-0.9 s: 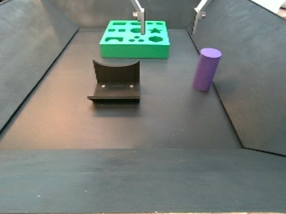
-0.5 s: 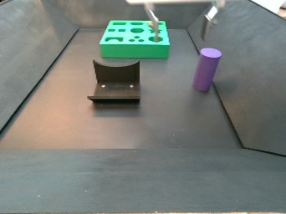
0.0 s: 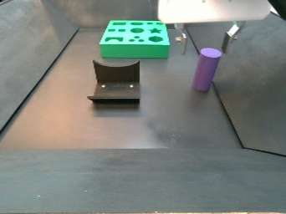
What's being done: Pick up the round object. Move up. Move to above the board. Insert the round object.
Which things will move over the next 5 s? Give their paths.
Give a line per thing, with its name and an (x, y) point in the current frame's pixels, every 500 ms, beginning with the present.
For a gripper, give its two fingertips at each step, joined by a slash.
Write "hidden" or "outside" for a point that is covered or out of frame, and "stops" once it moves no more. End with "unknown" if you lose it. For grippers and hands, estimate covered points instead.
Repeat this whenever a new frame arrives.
purple cylinder: (207, 70) (207, 70) (207, 70) (209, 69) (210, 68) (210, 66) (208, 63) (212, 50) (215, 33) (219, 13) (218, 3)
gripper: (184, 53)/(220, 52) (186, 57)/(220, 56) (197, 55)/(231, 53) (200, 58)/(232, 58) (204, 62)/(218, 62) (203, 59)/(217, 59) (201, 56)/(215, 57) (204, 42)/(220, 42) (207, 24)/(224, 25) outside outside

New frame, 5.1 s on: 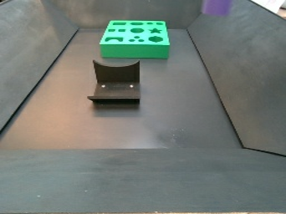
purple cylinder: (218, 1) hidden hidden hidden hidden (144, 1) (141, 2) (139, 7) (137, 13) (137, 18) (137, 23)
gripper: outside outside outside outside outside outside outside (130, 0)/(140, 2) (131, 5)/(142, 6) (132, 9)/(143, 10) (134, 16)/(144, 16)

